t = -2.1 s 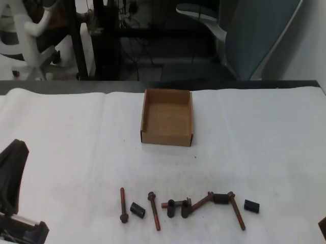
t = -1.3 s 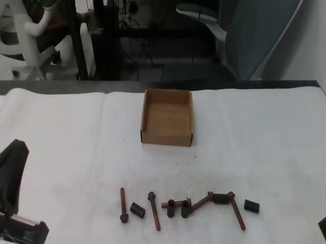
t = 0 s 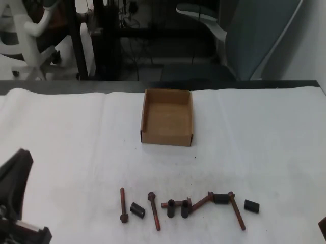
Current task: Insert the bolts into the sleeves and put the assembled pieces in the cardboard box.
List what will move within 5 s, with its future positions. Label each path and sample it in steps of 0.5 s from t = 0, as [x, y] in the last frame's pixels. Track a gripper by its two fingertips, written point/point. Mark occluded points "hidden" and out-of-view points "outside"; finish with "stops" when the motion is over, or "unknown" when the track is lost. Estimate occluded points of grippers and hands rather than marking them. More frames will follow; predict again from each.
black sleeve: [252, 206] [252, 206] [252, 206] [252, 206] [252, 206] [252, 206] [252, 207] [258, 197] [268, 179] [278, 162] [280, 167]
left gripper: [21, 149]/[29, 152] [28, 165]/[35, 167] [37, 174]/[44, 177] [46, 184]/[52, 187] [83, 192]/[80, 208] [103, 181]/[92, 201] [107, 170]/[97, 190] [121, 172]/[111, 190] [142, 179]/[133, 194] [164, 186]/[155, 198] [146, 206]/[165, 207]
right gripper: outside outside outside [285, 217]/[291, 214] [273, 217]/[287, 202] [263, 215]/[265, 194] [256, 216]/[253, 198] [257, 207]/[258, 191] [265, 189]/[269, 175] [273, 172]/[280, 158] [275, 177]/[282, 163]

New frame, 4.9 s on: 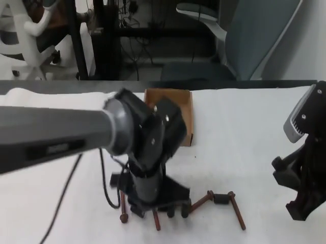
rusty bolt: [154, 210] [159, 210] [153, 182] [164, 34] [192, 90] [199, 97] [203, 115] [192, 97] [198, 104] [197, 109] [203, 111]
black sleeve: [279, 164] [282, 178] [275, 181] [243, 140] [202, 157] [199, 140] [201, 138] [199, 142] [200, 141] [199, 146] [204, 137]
left gripper: [144, 205]/[167, 207] [154, 208]/[161, 207] [150, 178]/[156, 179] [155, 10]/[167, 12] [186, 75]/[199, 80] [192, 82]/[206, 86] [199, 100]/[211, 104] [187, 82]/[199, 85] [193, 86]/[205, 90] [192, 92]/[204, 95] [181, 118]/[186, 126]
right gripper: [274, 174]/[282, 161] [277, 187]/[285, 174] [269, 190]/[278, 177] [237, 150]/[248, 137] [195, 164]/[207, 151] [193, 147]/[204, 134] [194, 146]/[207, 132] [193, 149]/[205, 137] [194, 148]/[206, 135] [194, 153]/[205, 141] [199, 144]/[210, 133]

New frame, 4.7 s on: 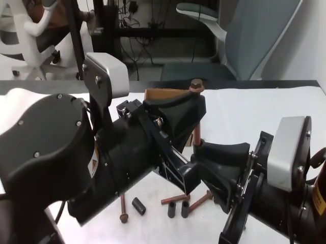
rusty bolt: [197, 111] [207, 111] [217, 111] [211, 106] [191, 101] [187, 105] hidden [168, 134] stops
rusty bolt: [237, 210] [237, 210] [237, 210] [237, 210] [237, 210] [237, 210] [237, 210] [237, 210] [237, 210] [230, 204] [223, 200]
black sleeve: [139, 206] [139, 206] [139, 206] [139, 206] hidden hidden [165, 164] [154, 134] [135, 103] [127, 98] [127, 112]
black sleeve: [221, 199] [221, 199] [221, 199] [221, 199] [221, 199] [221, 199] [221, 199] [221, 199] [221, 199] [219, 193] [217, 188]
black sleeve: [199, 147] [207, 130] [216, 113] [210, 99] [189, 95] [185, 100] hidden [166, 135] stops
left gripper: [192, 94]/[204, 98] [173, 134]/[173, 144] [154, 173]/[143, 191] [140, 198]/[125, 219] [139, 198]/[127, 216] [149, 188]/[137, 202] [164, 168]/[154, 179] [152, 136]/[155, 144] [129, 110]/[142, 117] [121, 106]/[137, 113] [121, 119]/[137, 126]
right gripper: [194, 155]/[205, 143] [202, 137]/[213, 126] [210, 119]/[221, 108] [205, 104]/[214, 95] [187, 101]/[194, 93] [186, 105]/[191, 94] [193, 105]/[197, 90] [218, 149]/[227, 142] [232, 186]/[246, 192] [229, 194]/[238, 202] [236, 184]/[245, 192]

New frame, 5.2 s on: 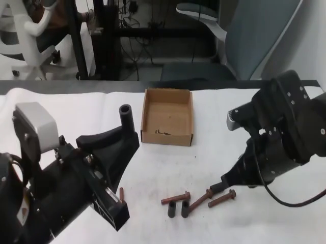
rusty bolt: [223, 199] [223, 199] [222, 197] [222, 196] [216, 191] [214, 189] [215, 190] [216, 191] [188, 147] [161, 113] [146, 123]
black sleeve: [127, 119] [124, 109] [123, 101] [122, 94] [126, 107] [128, 116] [130, 123] [131, 130] [141, 147] [149, 160] [146, 161]
black sleeve: [217, 188] [217, 188] [217, 188] [217, 188] [209, 180] [206, 177] stops
left gripper: [121, 127]/[137, 134] [119, 118]/[135, 125] [118, 111]/[135, 118] [117, 104]/[135, 111] [120, 116]/[138, 124] [123, 124]/[140, 132] [124, 131]/[140, 139] [125, 138]/[141, 145] [136, 154]/[149, 160] [144, 166]/[155, 172] [142, 166]/[153, 172]
right gripper: [242, 175]/[252, 186] [238, 193]/[259, 207] [233, 192]/[248, 208] [228, 191]/[237, 208] [220, 180]/[233, 203] [218, 177]/[230, 197] [218, 180]/[227, 192] [218, 182]/[224, 186] [185, 137]/[192, 136] [156, 102]/[164, 97] [139, 110]/[149, 105]

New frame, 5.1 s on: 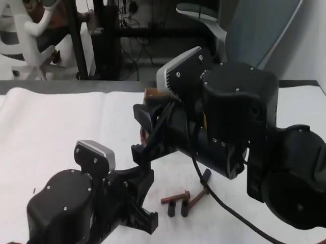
rusty bolt: [176, 198] [176, 198] [176, 198] [176, 198] [176, 198] [176, 198] [176, 198] [176, 198] [176, 198] [176, 196] [176, 190]
rusty bolt: [143, 125] [143, 128] hidden [131, 120] [157, 79] [166, 99] [166, 118] [165, 123] [165, 123] hidden hidden
black sleeve: [146, 162] [146, 164] [147, 155] [134, 122] [157, 76] [167, 96] [167, 115] [165, 121] [165, 121] hidden hidden
black sleeve: [206, 177] [206, 177] [206, 177] [206, 177] [206, 177] [206, 177] [206, 177] hidden hidden hidden [282, 169]
left gripper: [141, 166]/[153, 172] [141, 169]/[153, 174] [141, 161]/[152, 167] [129, 129]/[140, 132] [152, 81]/[162, 85] [162, 100]/[171, 105] [165, 108]/[174, 114] [169, 98]/[178, 109] [182, 128]/[187, 147] [205, 181]/[202, 202] [207, 189]/[204, 207]
right gripper: [136, 112]/[146, 106] [137, 115]/[146, 109] [139, 129]/[149, 123] [173, 140]/[183, 127] [203, 161]/[219, 161] [200, 178]/[218, 184] [201, 177]/[214, 182] [204, 170]/[214, 175] [234, 145]/[243, 144] [274, 133]/[283, 123] [276, 166]/[289, 156]

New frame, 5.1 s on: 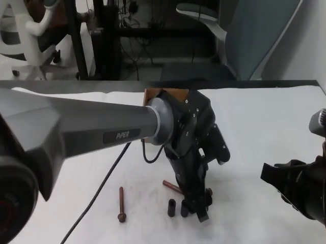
rusty bolt: [176, 189] [176, 189] [175, 180] stops
rusty bolt: hidden [201, 200] [200, 163] [160, 117] [157, 107] [189, 131] [189, 127] [191, 126] [189, 116] [188, 112] [188, 110]
black sleeve: [282, 169] [279, 170] [277, 167] [243, 185] [214, 187] [200, 169] [199, 160] [198, 159] [195, 148] [192, 146] [191, 147]
left gripper: [208, 190]/[205, 207] [204, 193]/[210, 199] [200, 159]/[206, 164] [155, 102]/[167, 110] [149, 87]/[164, 95] [182, 112]/[196, 119] [181, 109]/[196, 116] [182, 107]/[197, 113] [178, 99]/[193, 103] [177, 95]/[193, 98] [176, 92]/[193, 95]
right gripper: [277, 173]/[290, 163] [275, 174]/[289, 163] [271, 165]/[283, 160] [238, 188]/[249, 175] [209, 193]/[219, 175] [195, 175]/[206, 156] [193, 167]/[204, 147] [192, 166]/[203, 146] [189, 155]/[200, 135] [186, 152]/[198, 133] [184, 151]/[197, 134]

